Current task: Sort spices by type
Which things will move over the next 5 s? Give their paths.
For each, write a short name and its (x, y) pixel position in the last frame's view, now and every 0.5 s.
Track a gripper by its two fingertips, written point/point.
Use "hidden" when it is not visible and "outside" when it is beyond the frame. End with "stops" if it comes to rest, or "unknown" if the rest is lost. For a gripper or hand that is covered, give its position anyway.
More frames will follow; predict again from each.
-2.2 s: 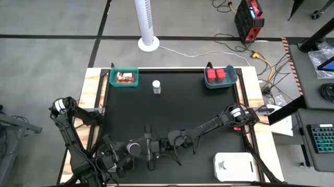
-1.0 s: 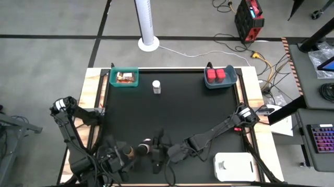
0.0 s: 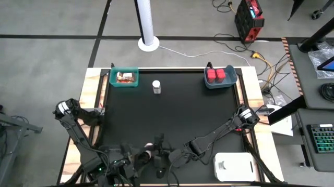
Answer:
pink spice jar with black lid: (144, 155) (135, 155) (127, 155) (118, 158) (116, 158) (116, 159) (116, 156) (116, 153) (116, 150) (117, 155) (118, 155)
left gripper: (142, 151)/(147, 159) (135, 151)/(138, 159) (127, 151)/(130, 159) (119, 153)/(122, 163) (117, 153)/(120, 163) (116, 154)/(120, 164) (116, 151)/(120, 160) (116, 148)/(119, 158) (117, 145)/(119, 155) (120, 150)/(120, 160) (120, 150)/(120, 160)
right gripper: (144, 146)/(144, 158) (147, 145)/(147, 160) (151, 144)/(150, 161) (153, 145)/(152, 164) (155, 146)/(154, 163) (155, 143)/(154, 161) (152, 139)/(150, 155) stops

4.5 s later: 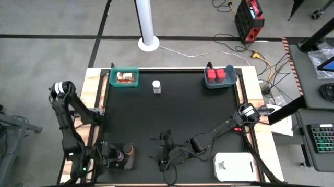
left gripper: (120, 150)/(120, 160) (120, 150)/(120, 160) (121, 149)/(121, 161) (123, 147)/(124, 163) (127, 138)/(128, 154) (146, 124)/(146, 139) (163, 114)/(162, 125) (166, 108)/(167, 116) (166, 104)/(167, 111) (165, 101)/(167, 109) (163, 101)/(166, 110)
right gripper: (150, 139)/(148, 156) (150, 139)/(148, 156) (150, 138)/(149, 155) (151, 137)/(150, 155) (169, 130)/(166, 146) (177, 113)/(175, 130) (176, 111)/(175, 128) (177, 117)/(179, 133) (177, 117)/(180, 133) (176, 116)/(180, 133) (174, 111)/(176, 127)

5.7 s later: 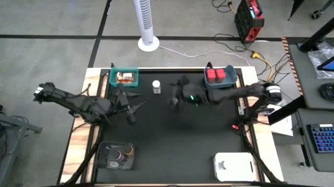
spice bottle with white cap: (157, 87) (157, 87) (157, 87) (157, 87) (156, 87) (158, 92) (176, 118) (199, 139) (201, 141) (203, 144) (202, 147)
left gripper: (141, 95)/(146, 102) (136, 93)/(140, 101) (135, 92)/(139, 100) (136, 93)/(140, 100) (137, 93)/(140, 101) (137, 95)/(140, 103) (141, 101)/(142, 111) (166, 122)/(164, 133) (185, 131)/(181, 149) (200, 136)/(196, 152) (207, 140)/(204, 153)
right gripper: (169, 84)/(166, 100) (157, 82)/(156, 95) (153, 82)/(153, 93) (154, 82)/(153, 92) (154, 83)/(153, 91) (156, 89)/(155, 97) (173, 114)/(173, 124) (197, 135)/(196, 145) (199, 137)/(198, 147) (201, 139)/(200, 149) (201, 141)/(200, 152)

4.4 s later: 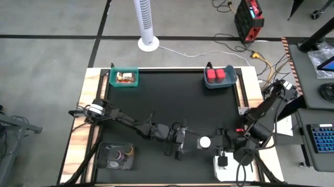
left gripper: (199, 135)/(194, 152) (207, 140)/(204, 153) (208, 142)/(207, 152) (208, 142)/(208, 151) (208, 141)/(208, 151) (208, 141)/(208, 151) (210, 141)/(210, 154) (208, 141)/(209, 154) (204, 140)/(207, 153) (198, 139)/(200, 151) (195, 137)/(197, 149)
right gripper: (201, 138)/(200, 148) (199, 141)/(199, 152) (208, 138)/(207, 154) (208, 139)/(206, 153) (205, 140)/(204, 151) (205, 141)/(204, 151) (209, 142)/(208, 152) (224, 145)/(223, 154) (247, 149)/(246, 158) (242, 155)/(242, 164) (239, 159)/(239, 168)

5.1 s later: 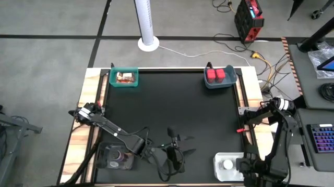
left gripper: (195, 137)/(197, 149) (195, 138)/(197, 150) (194, 138)/(197, 151) (183, 132)/(181, 146) (172, 125)/(166, 141) (137, 106)/(136, 118) (125, 96)/(126, 105) (122, 92)/(125, 101) (127, 97)/(128, 107) (130, 103)/(131, 112) (132, 107)/(132, 116)
right gripper: (239, 159)/(239, 168) (239, 157)/(239, 169) (240, 155)/(240, 171) (209, 149)/(211, 164) (179, 143)/(182, 157) (199, 127)/(202, 143) (205, 119)/(210, 133) (209, 110)/(213, 122) (211, 101)/(211, 112) (209, 99)/(209, 109) (208, 100)/(208, 110)

